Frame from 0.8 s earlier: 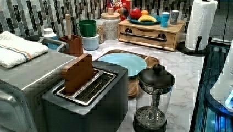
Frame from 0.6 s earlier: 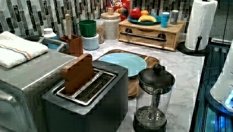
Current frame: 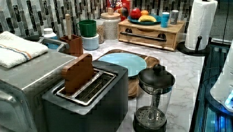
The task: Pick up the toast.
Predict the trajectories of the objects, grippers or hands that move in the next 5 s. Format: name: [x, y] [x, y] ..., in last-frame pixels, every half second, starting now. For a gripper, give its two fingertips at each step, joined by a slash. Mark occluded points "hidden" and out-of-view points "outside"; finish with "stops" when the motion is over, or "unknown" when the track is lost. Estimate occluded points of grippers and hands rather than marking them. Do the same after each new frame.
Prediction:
brown toast slice: [79, 79] [79, 79] [79, 79] [79, 79] [79, 79] [79, 79] [79, 79] [78, 79] [77, 79] [79, 75] [79, 63]
black gripper with blue fingers: outside [111, 9]/[117, 5] [104, 18]/[110, 18] [84, 30]/[108, 29] [71, 41]/[104, 40] [68, 48]/[98, 49] [66, 55]/[92, 59] [69, 64]/[86, 68] [77, 74]/[81, 77] [80, 70]/[84, 72] [79, 56]/[82, 58]

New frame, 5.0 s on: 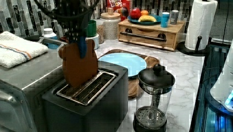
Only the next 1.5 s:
brown toast slice: [79, 63] [82, 37] [92, 16] [112, 4]
black gripper with blue fingers: [79, 56]/[82, 58] [84, 31]/[87, 32] [95, 12]/[97, 13] [113, 2]/[115, 3]

